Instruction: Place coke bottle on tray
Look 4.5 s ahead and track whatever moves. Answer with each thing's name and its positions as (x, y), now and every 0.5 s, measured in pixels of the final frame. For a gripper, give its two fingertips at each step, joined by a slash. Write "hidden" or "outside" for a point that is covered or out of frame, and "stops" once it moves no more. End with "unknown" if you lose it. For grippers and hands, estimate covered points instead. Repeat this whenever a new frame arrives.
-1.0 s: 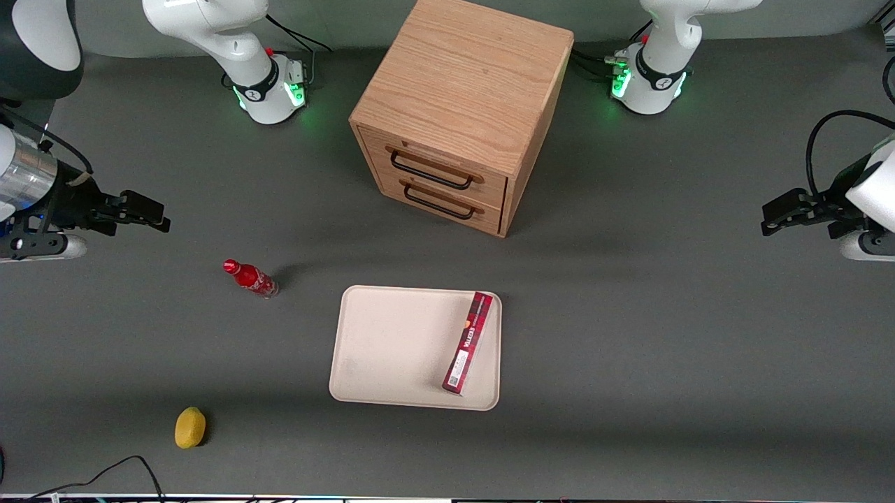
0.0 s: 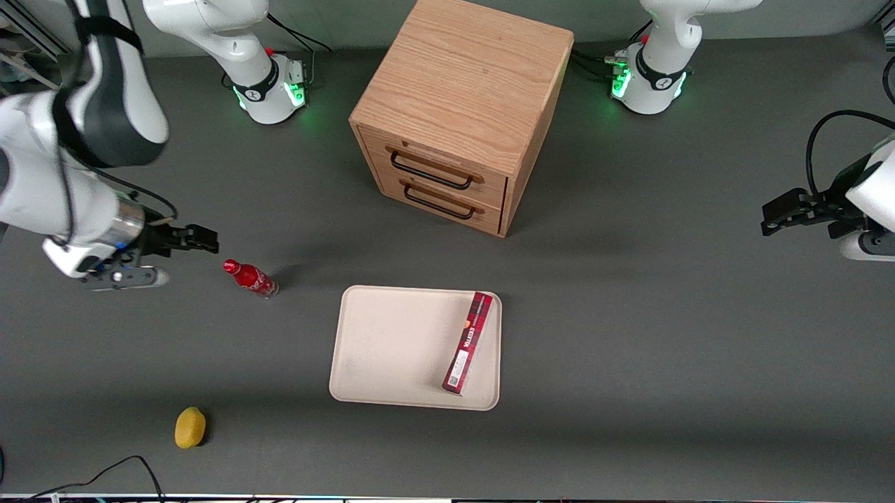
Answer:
red coke bottle: (252, 278) (252, 278) (241, 270) (224, 258) (207, 246) (232, 268) (283, 312) (335, 355) (342, 363) (344, 367)
left gripper: (218, 249)/(217, 236) (239, 256)/(240, 244) (233, 253)/(235, 241) (211, 243)/(213, 230) (190, 234)/(192, 219) (216, 258)/(219, 243) (273, 302)/(278, 289) (329, 347)/(337, 335) (334, 340)/(340, 328) (332, 325)/(336, 313)

